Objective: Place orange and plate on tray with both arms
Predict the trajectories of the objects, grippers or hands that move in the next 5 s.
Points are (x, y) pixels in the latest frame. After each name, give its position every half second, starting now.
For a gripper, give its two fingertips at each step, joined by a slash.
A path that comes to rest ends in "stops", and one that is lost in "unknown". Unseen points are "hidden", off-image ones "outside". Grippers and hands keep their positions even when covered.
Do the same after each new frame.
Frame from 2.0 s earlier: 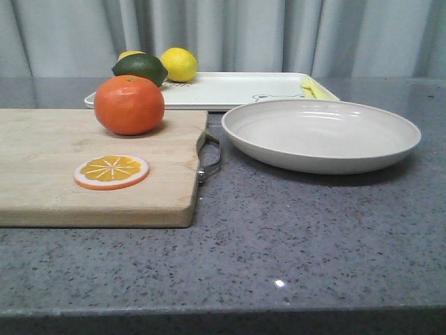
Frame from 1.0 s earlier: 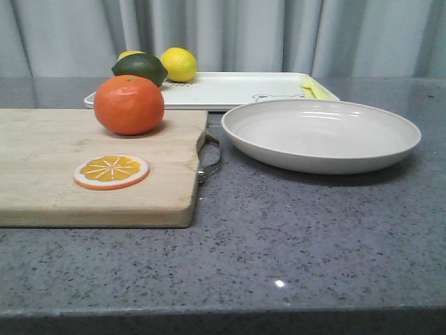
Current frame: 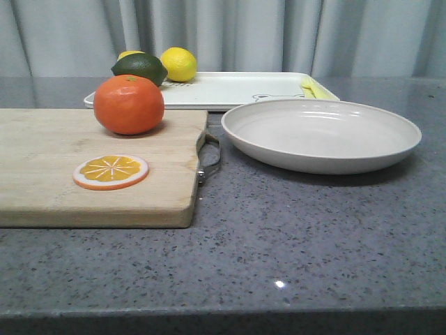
whole orange: (129, 105) (129, 105) (129, 105) (129, 105) (129, 105) (129, 105) (129, 105) (129, 105) (144, 88) (206, 55) (301, 92)
robot's left gripper: outside outside outside outside outside (98, 51)/(143, 45) (111, 87)/(154, 83) (112, 96)/(155, 92) (115, 94)/(152, 91) (191, 35)/(230, 28) (285, 86)/(326, 84)

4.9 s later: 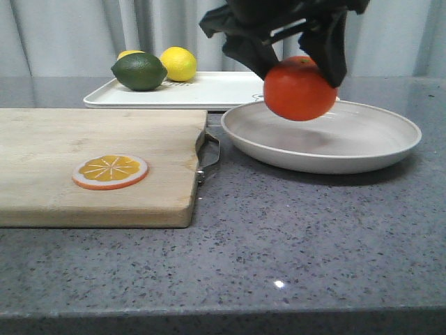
whole orange: (300, 89) (303, 107) (304, 116) stops
robot's left gripper: (278, 76)/(320, 73) (285, 96)/(327, 95) (282, 96)/(331, 95) (287, 75)/(336, 72) outside outside outside outside outside stops
robot's right gripper: outside outside outside outside outside outside outside outside outside (390, 100)/(424, 102) (386, 121)/(419, 123)

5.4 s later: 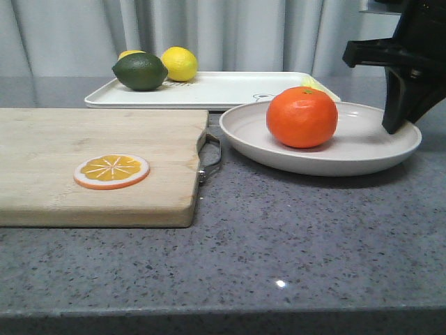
whole orange: (302, 117) (298, 109) (284, 68) (246, 53) (229, 56) (227, 62) (225, 69) (223, 75) stops
round white plate: (320, 137) (316, 126) (301, 82) (257, 66) (238, 68) (236, 74) (234, 80) (232, 85) stops
robot's right gripper: (396, 124)/(402, 124) (399, 121)/(404, 121) (375, 63)/(379, 64) (322, 56)/(324, 57) (297, 67)/(300, 68) (293, 79)/(295, 80) (291, 79)/(296, 81) (289, 69)/(299, 74) (318, 46)/(318, 46) (330, 12)/(330, 12) outside

